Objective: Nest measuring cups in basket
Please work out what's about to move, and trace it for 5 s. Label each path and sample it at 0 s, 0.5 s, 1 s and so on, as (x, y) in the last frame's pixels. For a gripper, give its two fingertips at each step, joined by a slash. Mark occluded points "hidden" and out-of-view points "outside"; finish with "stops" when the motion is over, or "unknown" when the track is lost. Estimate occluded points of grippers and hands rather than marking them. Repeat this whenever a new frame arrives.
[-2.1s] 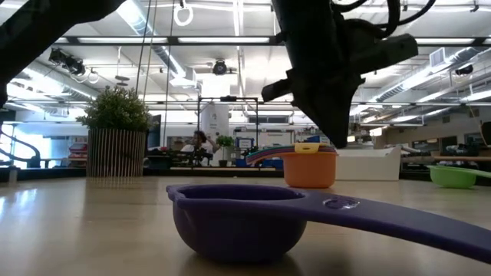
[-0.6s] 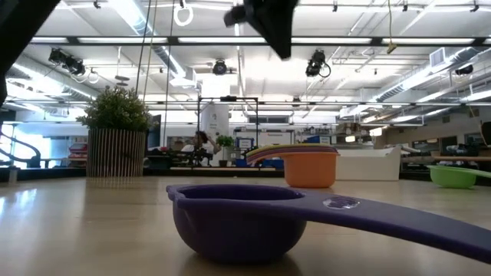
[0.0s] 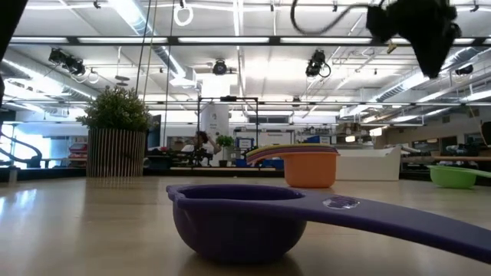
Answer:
green measuring cup: (457, 176) (457, 176) (457, 176) (457, 176) (435, 140) (393, 86) (348, 46) (325, 30) (314, 51) (303, 82) (292, 108)
robot's right gripper: (428, 76)/(434, 78) (460, 140)/(464, 138) (454, 174)/(459, 172) (450, 188)/(453, 187) (421, 149)/(422, 149) (372, 93)/(373, 94) (324, 49)/(326, 49) (302, 28)/(304, 29) (299, 53)/(301, 53) (287, 86)/(289, 87) (281, 116)/(283, 116)

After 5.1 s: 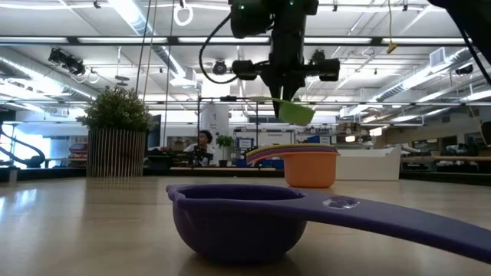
green measuring cup: (290, 111) (303, 127) (302, 135) (302, 142) (302, 142) (305, 150) stops
robot's left gripper: outside outside outside outside outside outside outside outside outside (309, 18)/(309, 18) (342, 116)/(343, 116)
robot's right gripper: (279, 118)/(281, 118) (290, 133)/(292, 133) (294, 144)/(299, 144) (290, 144)/(298, 144) (291, 145)/(294, 145) (283, 139)/(296, 140) (249, 76)/(259, 80) outside outside outside outside

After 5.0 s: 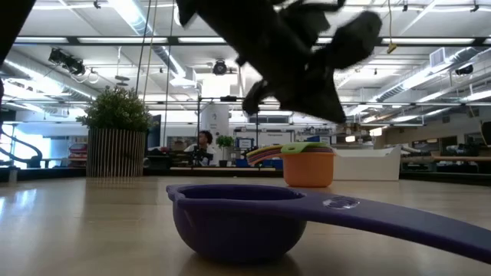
robot's left gripper: (342, 116)/(343, 116) (316, 162)/(317, 162) (300, 163)/(301, 163) (298, 143)/(299, 143) (264, 9)/(265, 9) outside outside outside outside outside outside
robot's right gripper: outside outside outside outside outside outside outside outside (242, 98)/(243, 124) (210, 107)/(217, 134) (243, 198)/(244, 203)

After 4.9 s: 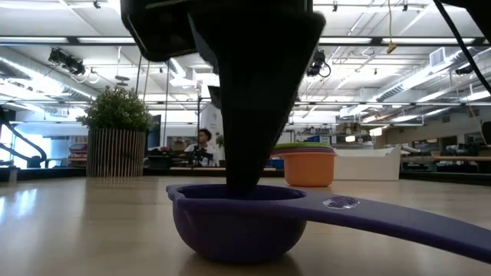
purple measuring cup: (282, 222) (277, 220) (269, 217) (248, 122) (229, 28) hidden (247, 32) (248, 60) (264, 78) (279, 97) (288, 117)
robot's right gripper: (244, 183)/(245, 191) (227, 230)/(229, 231) (214, 226)/(214, 226) (200, 169)/(201, 169) (212, 35)/(213, 37) outside (269, 43)/(271, 44) (270, 73)/(271, 73) (281, 83)/(282, 83) (309, 96)/(310, 96) (311, 135)/(312, 135)

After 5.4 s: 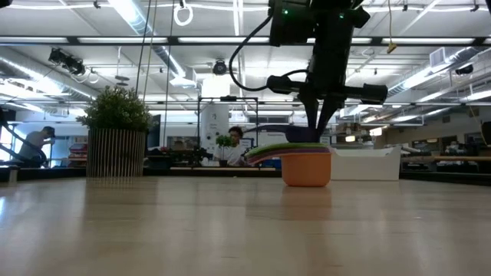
purple measuring cup: (295, 133) (299, 138) (302, 140) (301, 140) (301, 141) stops
robot's left gripper: outside outside outside outside outside outside outside outside (157, 12)/(157, 12) (231, 69)/(231, 69) (255, 131)/(255, 131)
robot's right gripper: (314, 143)/(315, 143) (317, 146)/(326, 147) (318, 144)/(325, 145) (314, 143)/(323, 144) (308, 134)/(322, 136) (319, 130)/(334, 132) (319, 70)/(332, 77) outside outside outside outside

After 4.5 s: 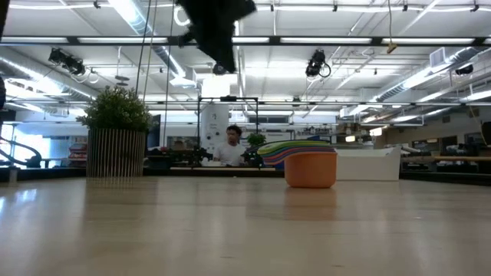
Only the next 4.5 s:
robot's left gripper: (231, 69)/(231, 69) (255, 131)/(255, 131) (262, 151)/(262, 151) (269, 155)/(269, 155) (273, 154)/(273, 154) (260, 91)/(260, 91) (236, 20)/(236, 20) outside outside (193, 2)/(193, 0)

